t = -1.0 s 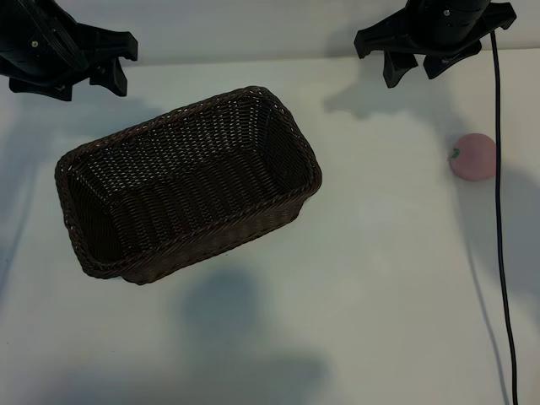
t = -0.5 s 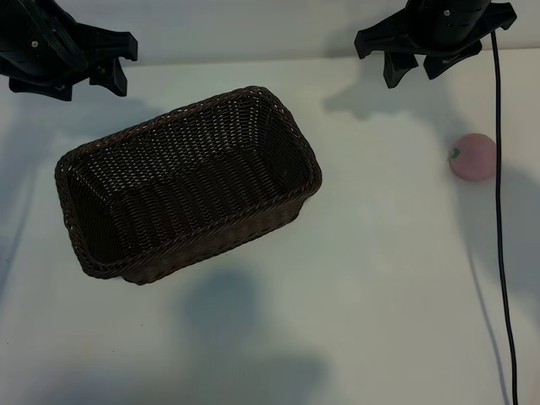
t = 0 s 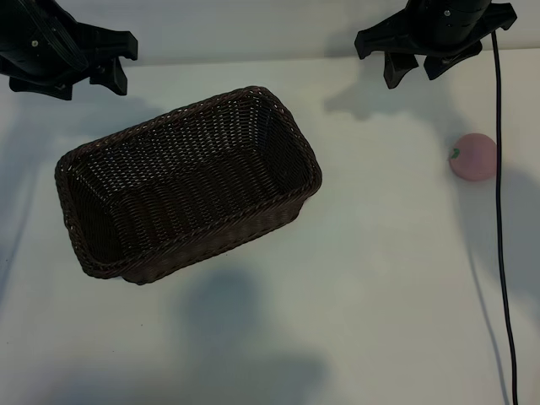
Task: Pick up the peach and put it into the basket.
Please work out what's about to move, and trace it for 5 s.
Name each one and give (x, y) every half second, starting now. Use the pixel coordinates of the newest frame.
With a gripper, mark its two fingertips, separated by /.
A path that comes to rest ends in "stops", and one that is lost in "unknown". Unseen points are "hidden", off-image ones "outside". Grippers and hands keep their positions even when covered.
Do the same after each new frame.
dark brown wicker basket: (189, 183) (189, 183) (189, 183) (189, 183) (189, 183) (198, 172) (207, 160) (222, 150) (262, 148) (281, 148) (282, 148)
robot's left gripper: (76, 89)/(121, 86) (63, 106)/(110, 102) (51, 215)/(97, 204) (63, 233)/(105, 218) (71, 229)/(103, 218) (94, 222)/(102, 219) (120, 213)/(126, 210) (107, 150)/(113, 147) (174, 141)/(179, 140) (181, 146)/(194, 143) (137, 138)/(178, 130)

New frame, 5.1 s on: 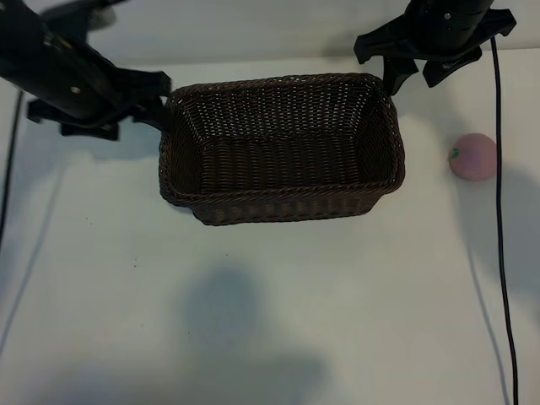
pink peach: (474, 157) (474, 157) (475, 157) (476, 157) (481, 145) (463, 102) (347, 111) (321, 145) (321, 182) stops
robot's left gripper: (124, 132)/(166, 124) (115, 112)/(156, 104) stops
robot's right gripper: (389, 89)/(425, 82) (437, 78)/(475, 71) (455, 127)/(489, 126) (457, 160)/(473, 160) (480, 138)/(483, 138) (483, 89)/(486, 89) (332, 101)/(335, 100) (315, 135)/(323, 133) (317, 122)/(350, 110) (365, 79)/(401, 69) (387, 71)/(421, 63)

